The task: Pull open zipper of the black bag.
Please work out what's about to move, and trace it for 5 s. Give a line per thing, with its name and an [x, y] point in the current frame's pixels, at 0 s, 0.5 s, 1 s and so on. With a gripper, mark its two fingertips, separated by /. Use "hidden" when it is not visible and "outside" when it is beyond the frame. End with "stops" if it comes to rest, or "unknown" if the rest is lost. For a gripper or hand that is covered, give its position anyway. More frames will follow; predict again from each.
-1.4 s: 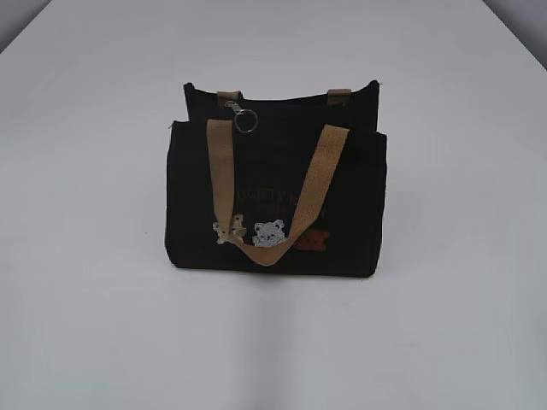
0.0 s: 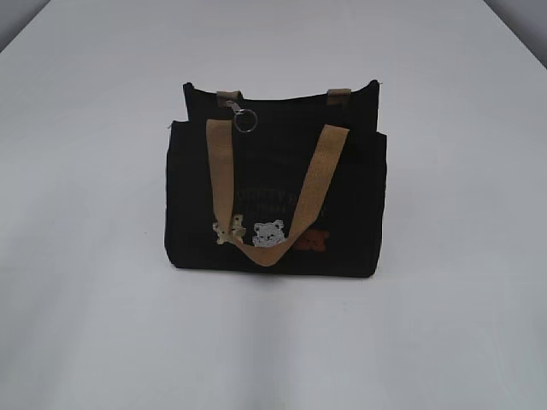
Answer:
metal zipper pull with ring: [242, 116] [242, 116] [242, 116] [242, 116] [242, 116] [240, 115] [244, 114] [309, 112] [349, 113] stops
robot's left gripper: outside [80, 145]/[104, 166] [143, 177]/[157, 207] [207, 173]/[212, 184] [210, 177]/[212, 181] [210, 177]/[212, 181] [210, 178]/[211, 182] [208, 177]/[210, 181] [157, 176]/[182, 184] [48, 187]/[76, 186] outside
robot's right gripper: outside outside outside [177, 22]/outside [385, 114]/[405, 80] [252, 119]/[263, 85] [237, 112]/[237, 112] [372, 90]/[372, 90] [397, 109]/[425, 105] outside outside

